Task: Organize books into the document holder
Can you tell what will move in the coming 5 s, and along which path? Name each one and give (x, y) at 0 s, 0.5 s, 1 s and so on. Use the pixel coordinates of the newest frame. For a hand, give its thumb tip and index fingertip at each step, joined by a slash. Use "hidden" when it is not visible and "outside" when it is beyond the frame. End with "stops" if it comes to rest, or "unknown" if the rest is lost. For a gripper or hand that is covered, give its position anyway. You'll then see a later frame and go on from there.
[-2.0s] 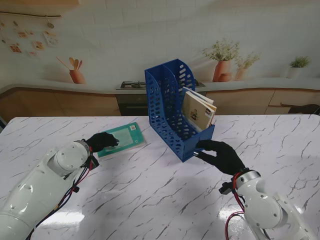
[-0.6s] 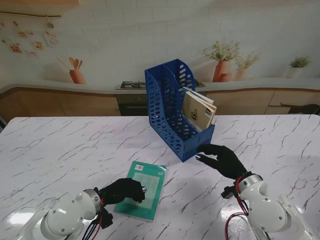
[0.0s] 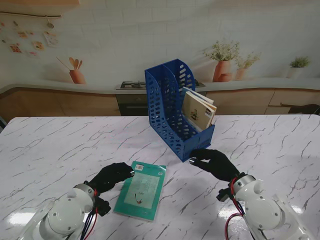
teal book: (141, 190) (144, 192) (145, 193) (145, 193) (152, 193) (165, 194) (176, 195) (180, 196) stops
left hand: (133, 173)/(131, 170) (137, 183)/(134, 189) (145, 185)/(142, 194) (138, 181)/(136, 184) (142, 180)/(140, 184) (153, 182)/(151, 188) (163, 183)/(160, 191) (166, 181)/(163, 188) (164, 177)/(161, 184) (164, 177)/(160, 186) (163, 177)/(159, 188)
right hand: (190, 160)/(191, 154) (186, 166)/(186, 160) (184, 172)/(183, 167) (184, 173)/(182, 168) (182, 175)/(180, 171) (180, 179)/(178, 176) (179, 184)/(176, 181) (182, 186)/(179, 183) (186, 180)/(186, 177) (188, 178)/(190, 179) (189, 177)/(194, 182)

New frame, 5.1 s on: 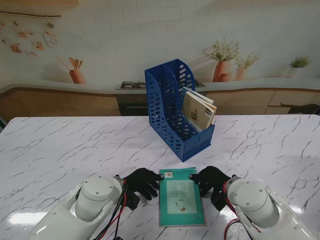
teal book: (181, 196) (180, 196) (181, 196) (181, 196) (181, 194) (180, 194) (177, 194) (174, 192) (170, 174) (170, 162) (171, 156)
left hand: (163, 177)/(159, 188) (160, 175)/(155, 182) (162, 175)/(159, 187) (162, 174)/(160, 188) (163, 178)/(162, 190) (165, 180)/(164, 189) (168, 186)/(166, 184) (166, 185)/(165, 178) (163, 167)/(162, 157) (163, 156)/(162, 143) (164, 150)/(164, 135)
right hand: (190, 176)/(195, 182) (189, 176)/(195, 182) (189, 176)/(195, 182) (188, 175)/(194, 181) (187, 175)/(194, 181) (187, 175)/(193, 181) (185, 176)/(190, 181) (187, 170)/(193, 172) (191, 150)/(195, 146) (186, 134)/(187, 124) (183, 132)/(182, 118)

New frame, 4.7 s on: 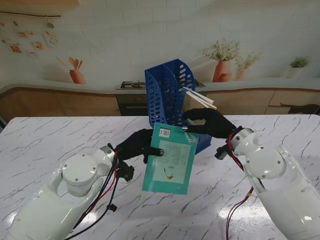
teal book: (171, 158) (171, 154) (171, 151) (171, 150) (175, 147) (181, 139) (189, 117) (192, 104) (192, 100) (191, 98) (187, 98)
left hand: (163, 152)/(163, 138) (165, 149)/(166, 133) (166, 145)/(167, 129) (166, 143)/(167, 126) (164, 138)/(166, 124) (158, 132)/(162, 123) (149, 139)/(152, 132) (142, 146)/(146, 140) (139, 150)/(142, 144) (139, 151)/(142, 146) (138, 152)/(141, 147)
right hand: (183, 129)/(183, 116) (182, 135)/(181, 120) (180, 137)/(180, 122) (179, 135)/(180, 122) (182, 131)/(183, 119) (187, 122)/(188, 111) (194, 100)/(197, 90) (197, 86)/(201, 78) (196, 81)/(200, 74) (194, 80)/(198, 73) (188, 81)/(192, 74)

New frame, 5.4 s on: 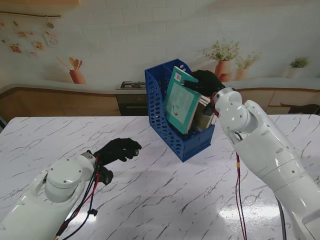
teal book: (182, 100) (182, 106) (181, 113) (180, 117) (179, 121) (180, 125) stops
right hand: (182, 83)/(187, 76) (180, 92)/(185, 84) (178, 101)/(183, 94) (175, 108)/(180, 98) (175, 113)/(179, 102) (175, 116)/(179, 104) (175, 114)/(179, 103) (177, 109)/(181, 96) (187, 109)/(192, 97) (198, 126)/(203, 114) (200, 143)/(204, 131)

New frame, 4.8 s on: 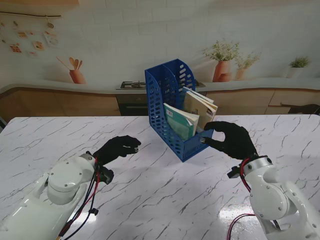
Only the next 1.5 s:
right hand: (201, 140)/(205, 127) (199, 149)/(202, 139) (198, 157)/(201, 149) (196, 157)/(198, 149)

